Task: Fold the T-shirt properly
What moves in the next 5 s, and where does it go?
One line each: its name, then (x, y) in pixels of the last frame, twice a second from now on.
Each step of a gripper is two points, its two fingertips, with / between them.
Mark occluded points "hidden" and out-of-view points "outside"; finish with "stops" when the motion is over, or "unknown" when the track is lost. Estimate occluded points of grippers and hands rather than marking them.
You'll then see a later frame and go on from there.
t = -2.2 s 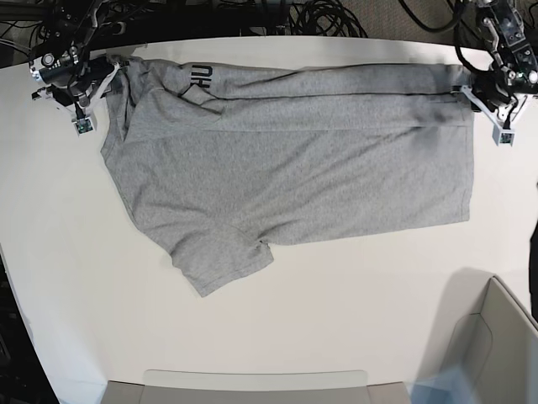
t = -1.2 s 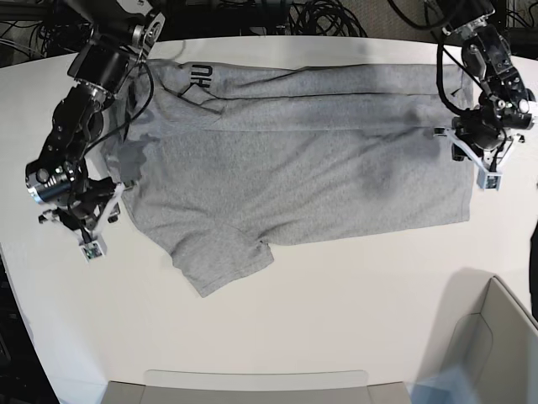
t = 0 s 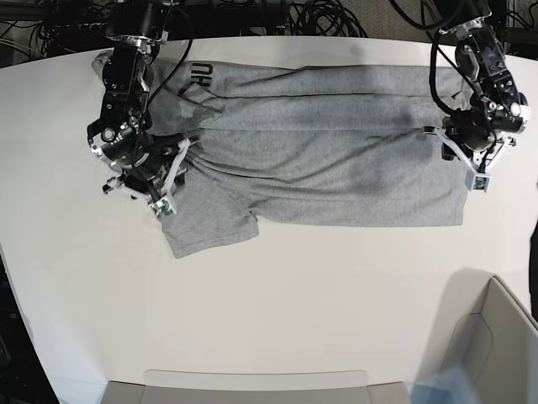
robot's left gripper: (456, 148)/(444, 146) (456, 149)/(443, 147) (456, 149)/(443, 146) (473, 200)/(458, 199) (452, 215)/(439, 215) (458, 211)/(445, 211) (444, 208)/(432, 206) (437, 212)/(436, 212) (437, 214)/(436, 214) (437, 211)/(436, 211) (451, 198)/(450, 197)
robot's right gripper: (176, 183)/(160, 189) (156, 251)/(135, 258) (174, 238)/(156, 239) (196, 239)/(178, 242) (196, 238)/(179, 241) (194, 238)/(177, 241) (193, 237)/(180, 240) (188, 248)/(187, 248) (188, 301)/(187, 302) (171, 281)/(169, 281) (166, 253)/(164, 254)

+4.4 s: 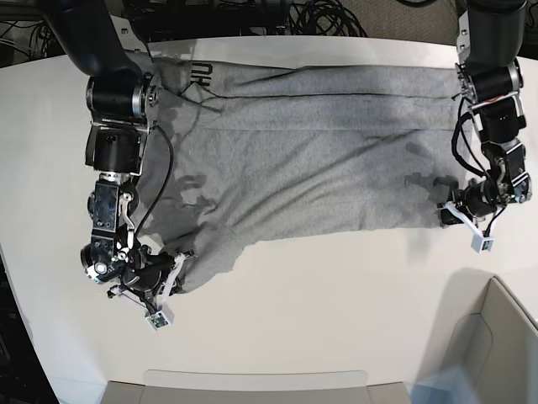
grey T-shirt with black lettering: (279, 156) (280, 153) (279, 146) (277, 134) (275, 125) (271, 121) (269, 116) (267, 114) (265, 111) (272, 112) (280, 113)
robot's left gripper: (437, 213)/(436, 213) (445, 195)/(444, 195) (460, 202)/(459, 202) (466, 174)/(464, 174) (470, 160)/(469, 159) (470, 143)/(469, 142) (469, 126)/(468, 125) (468, 113)/(467, 113) (466, 100)/(457, 96) (497, 101)/(478, 98) (480, 95)/(463, 93)
robot's right gripper: (174, 286)/(173, 287) (165, 262)/(164, 262) (155, 245)/(153, 245) (133, 221)/(131, 222) (128, 202)/(126, 203) (104, 182)/(102, 183) (108, 144)/(106, 145) (110, 120)/(109, 121) (106, 116)/(104, 117) (109, 113)/(96, 120) (109, 112)/(96, 119)

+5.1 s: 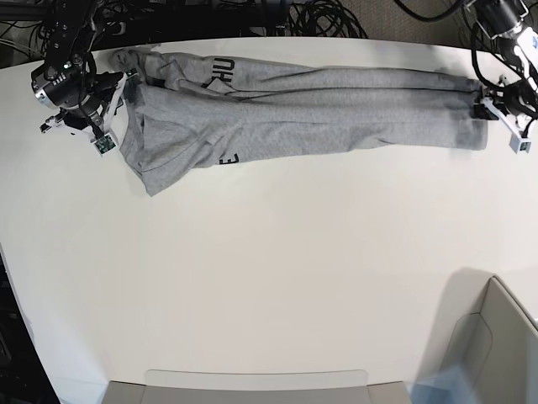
grey T-shirt with black lettering: (282, 114) (283, 118) (283, 119) (289, 118) (282, 117) (271, 115) stops
robot's left gripper: (472, 97)/(456, 96) (454, 103)/(448, 103) (458, 117)/(456, 118) (490, 129)/(488, 129) (477, 130)/(474, 129) (421, 127)/(419, 126) (382, 121)/(379, 120) (356, 121)/(354, 120) (338, 119)/(336, 117) (345, 124)/(327, 110) (319, 116)/(313, 111)
robot's right gripper: (109, 112)/(96, 119) (109, 112)/(96, 119) (110, 115)/(97, 122) (111, 115)/(98, 122) (115, 117)/(101, 124) (115, 120)/(101, 127) (118, 120)/(104, 126) (118, 120)/(105, 126) (119, 117)/(106, 123) (120, 116)/(107, 123) (119, 121)/(106, 127)

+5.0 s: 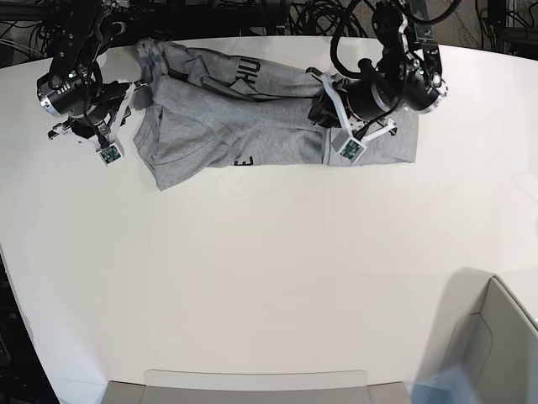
grey T-shirt with black lettering: (266, 115) (266, 115) (266, 115) (266, 115) (276, 121) (280, 128) (258, 139) (236, 150) (251, 150) (262, 146) (263, 145)
robot's left gripper: (319, 116)/(313, 111) (372, 126)/(371, 126) (372, 119)/(371, 119) (371, 119)/(371, 118) (371, 114)/(370, 114) (370, 109)/(370, 109) (378, 107)/(377, 106) (432, 75)/(432, 75) stops
robot's right gripper: (119, 121)/(106, 127) (137, 139)/(118, 145) (159, 108)/(140, 109) (168, 112)/(151, 113) (218, 113)/(203, 116) (161, 147)/(158, 147) (87, 175)/(84, 176) (179, 184)/(176, 187) (291, 158)/(288, 161) (321, 129)/(306, 148) (268, 202)/(257, 210)

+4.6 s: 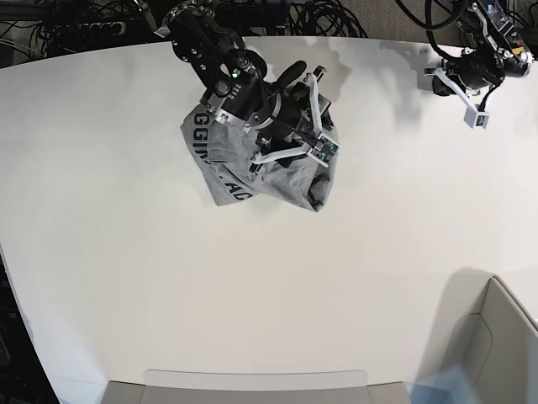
grey T-shirt with black lettering: (263, 145) (263, 145) (263, 145) (263, 144) (264, 144) (264, 142) (265, 139) (268, 137) (278, 141) (285, 141) (287, 141)
robot's left gripper: (435, 75)/(434, 75) (434, 75)/(433, 75) (433, 76)/(433, 76) (433, 76)/(433, 76) (433, 75)/(433, 75) (433, 78)/(433, 78) (423, 83)/(423, 83) (423, 83)/(423, 83) (424, 88)/(424, 88) (424, 91)/(424, 90) (424, 132)/(424, 131)
robot's right gripper: (324, 133)/(309, 153) (233, 222)/(232, 223) (273, 160)/(273, 161) (313, 108)/(312, 108) (272, 159)/(271, 159) (285, 105)/(285, 105) (274, 163)/(274, 164) (315, 180)/(315, 180) (365, 185)/(365, 185) (326, 178)/(325, 178) (231, 209)/(230, 209)

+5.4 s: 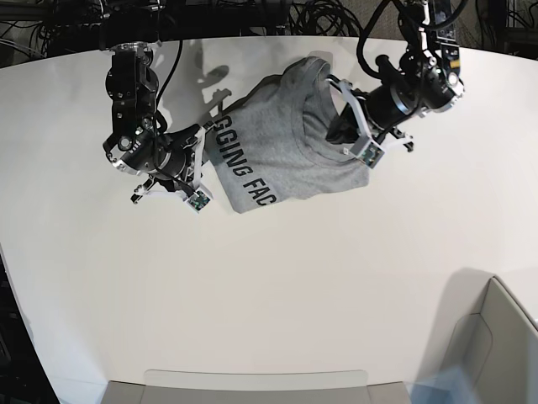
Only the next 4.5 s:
grey T-shirt with black lettering: (287, 141) (288, 141) (311, 161) (314, 174) (315, 174) (325, 183) (342, 198) (355, 209) (387, 214) (407, 218)
robot's left gripper: (327, 128)/(326, 127) (303, 98)/(302, 98) (351, 161)/(350, 161) (327, 220)/(326, 220) (256, 131)/(255, 130) (343, 145)/(343, 145) (336, 166)/(336, 165) (339, 201)/(338, 201) (399, 186)/(398, 186) (432, 207)/(431, 207)
robot's right gripper: (192, 177)/(192, 177) (213, 153)/(213, 153) (239, 121)/(238, 121) (187, 138)/(187, 138) (121, 162)/(121, 162) (123, 159)/(122, 159) (123, 159)/(123, 159) (125, 144)/(125, 144) (125, 142)/(125, 142) (158, 171)/(158, 172)

